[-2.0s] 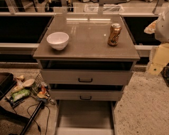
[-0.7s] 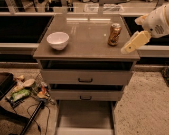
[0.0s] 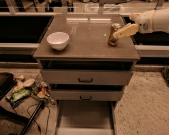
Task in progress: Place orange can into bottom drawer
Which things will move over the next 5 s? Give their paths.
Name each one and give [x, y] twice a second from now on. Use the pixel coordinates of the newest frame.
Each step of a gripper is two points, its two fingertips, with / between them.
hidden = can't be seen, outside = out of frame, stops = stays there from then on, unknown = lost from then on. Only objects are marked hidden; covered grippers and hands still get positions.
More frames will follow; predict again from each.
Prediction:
orange can: [115, 35] [114, 35] [113, 35] [109, 34] [108, 34] [107, 28] [107, 22] [118, 42] [132, 66] [129, 77] [124, 81]
robot gripper: [114, 36]/[117, 32] [107, 34]/[111, 29] [102, 32]/[109, 26] [100, 32]/[105, 27] [101, 32]/[104, 27] [99, 26]/[103, 21] [97, 21]/[102, 14] [109, 41]/[114, 33] [124, 65]/[131, 57] [122, 76]/[129, 69] [117, 79]/[124, 73]

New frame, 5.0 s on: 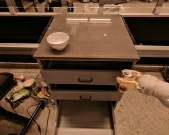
orange can: [124, 81] [108, 98] [94, 109] [88, 111] [85, 110] [79, 109] [74, 109] [71, 111] [69, 113] stops
robot gripper: [117, 79]/[124, 73] [101, 97]/[108, 90] [88, 108]/[95, 102] [83, 110]/[88, 104] [79, 109]/[85, 104] [74, 110]/[79, 103] [69, 111]/[73, 103] [65, 113]/[70, 105] [64, 114]/[69, 107] [64, 114]/[69, 107] [63, 114]/[69, 106]

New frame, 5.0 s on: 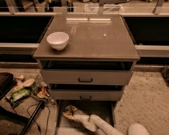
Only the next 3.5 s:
orange can: [69, 112] [69, 114] [69, 116] [69, 117] stops
robot gripper: [63, 114]/[69, 106] [65, 117]/[74, 105] [67, 120]/[79, 105] [72, 123]/[86, 107] [78, 125]/[94, 111] [80, 125]/[98, 112] [82, 123]/[102, 113] [85, 126]/[107, 115]

